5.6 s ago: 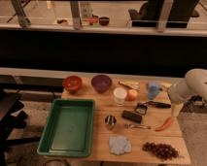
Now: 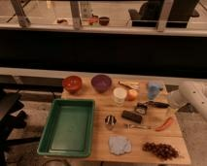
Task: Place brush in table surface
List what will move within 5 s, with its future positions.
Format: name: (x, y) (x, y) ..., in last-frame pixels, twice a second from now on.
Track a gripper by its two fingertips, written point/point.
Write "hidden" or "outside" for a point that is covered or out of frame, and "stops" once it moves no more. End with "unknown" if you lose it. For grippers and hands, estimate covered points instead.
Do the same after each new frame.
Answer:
robot's right gripper: (167, 114)/(160, 94) (167, 115)/(160, 96) (164, 115)/(157, 95) (162, 115)/(155, 96) (161, 115)/(153, 97) (159, 115)/(150, 98) (158, 115)/(147, 99) (158, 116)/(148, 100) (159, 115)/(148, 99) (157, 112)/(146, 96) (155, 110)/(147, 98)

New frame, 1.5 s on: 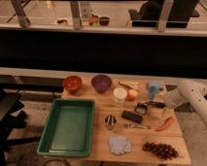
black brush: (158, 104) (158, 104) (158, 104) (158, 104) (158, 104) (158, 104) (158, 104) (158, 104) (161, 107) stops
small black square container: (141, 109) (141, 109) (141, 109) (141, 109) (141, 109) (141, 109) (141, 109) (141, 109) (145, 113) stops
robot's right gripper: (162, 115)/(155, 96) (161, 115)/(153, 97) (159, 115)/(150, 98) (158, 115)/(147, 99) (158, 116)/(148, 100) (159, 115)/(148, 99) (157, 112)/(146, 96) (155, 110)/(147, 98) (153, 106)/(150, 102) stops

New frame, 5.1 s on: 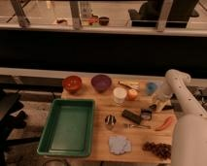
robot's right gripper: (152, 105)/(151, 103) (152, 105)/(151, 103) (152, 105)/(151, 103) (152, 105)/(151, 103) (152, 105)/(151, 103) (153, 107)/(150, 102) (157, 111)/(147, 97) (157, 111)/(146, 96) (162, 107)/(153, 89) (163, 107)/(155, 88) (165, 106)/(157, 87)

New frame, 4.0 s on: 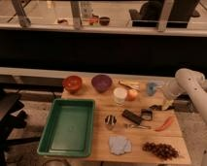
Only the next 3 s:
robot's right gripper: (162, 107)/(153, 89) (163, 107)/(155, 88) (165, 106)/(157, 87) (165, 105)/(157, 86) (163, 106)/(155, 88) (162, 109)/(155, 90) (163, 110)/(156, 91)

